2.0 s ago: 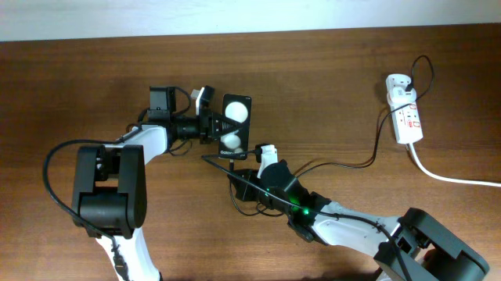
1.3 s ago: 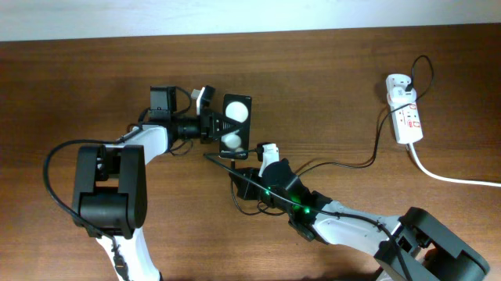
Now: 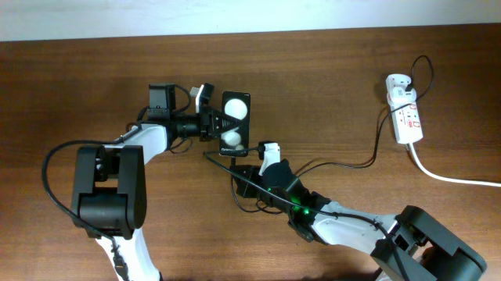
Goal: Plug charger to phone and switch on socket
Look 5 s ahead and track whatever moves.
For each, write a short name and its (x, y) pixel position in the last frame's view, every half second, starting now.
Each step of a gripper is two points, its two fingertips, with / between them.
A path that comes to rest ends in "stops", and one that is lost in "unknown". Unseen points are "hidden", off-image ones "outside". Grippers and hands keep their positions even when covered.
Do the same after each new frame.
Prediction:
black smartphone: (235, 124) (236, 126) (233, 132) (231, 139) (231, 141) (230, 141) (230, 141) stops
robot's left gripper: (240, 124)/(240, 124) (240, 126)/(240, 125) (238, 130)/(238, 130) (234, 140)/(236, 139) (230, 141)/(240, 135) (229, 141)/(243, 133) (226, 139)/(247, 128) (224, 139)/(246, 128) (220, 137)/(243, 126) (215, 134)/(239, 123) (206, 132)/(232, 121)
robot's right gripper: (232, 166)/(232, 166) (224, 159)/(250, 162) (253, 160)/(278, 167) stops

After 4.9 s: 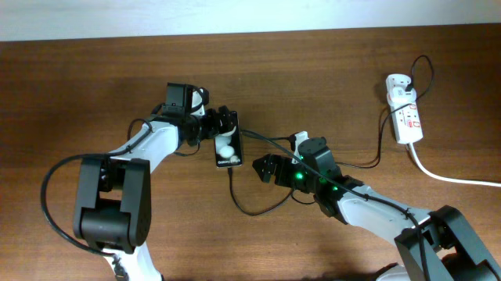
robot's left gripper: (209, 132)/(235, 122) (180, 133)/(204, 117) stops
robot's right gripper: (254, 164)/(279, 169) (254, 164)/(279, 169) (270, 142)/(298, 151) (287, 145)/(322, 153) (398, 122)/(429, 147) (417, 113)/(443, 138) (417, 107)/(441, 131) (413, 104)/(435, 129) (413, 107)/(436, 131) (409, 107)/(433, 130) (408, 120)/(437, 141)

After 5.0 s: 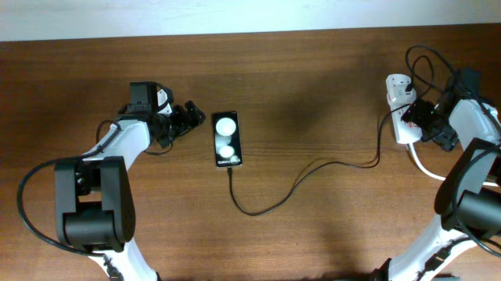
robot's left gripper: (179, 133)/(203, 117) (179, 133)/(203, 117) (179, 133)/(203, 117) (173, 135)/(198, 119) (161, 111)/(188, 95) (166, 132)/(201, 131) (169, 167)/(203, 170) (166, 195)/(200, 200) (139, 177)/(180, 181) (118, 181)/(160, 175) (118, 181)/(160, 175)

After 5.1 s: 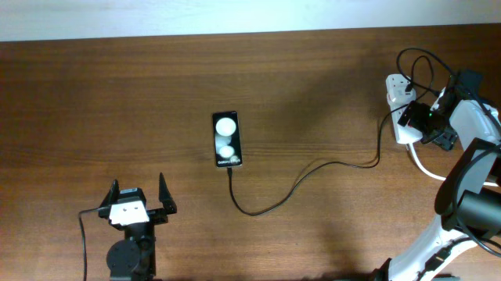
robot's right gripper: (402, 123)/(433, 140) (415, 109)/(449, 127) (376, 73)/(418, 81) (352, 160)/(389, 165) (344, 168)/(378, 173) (344, 159)/(379, 162) (343, 169)/(378, 171) (339, 172)/(375, 171) (343, 181)/(379, 181) (350, 170)/(389, 168) (351, 169)/(391, 167)

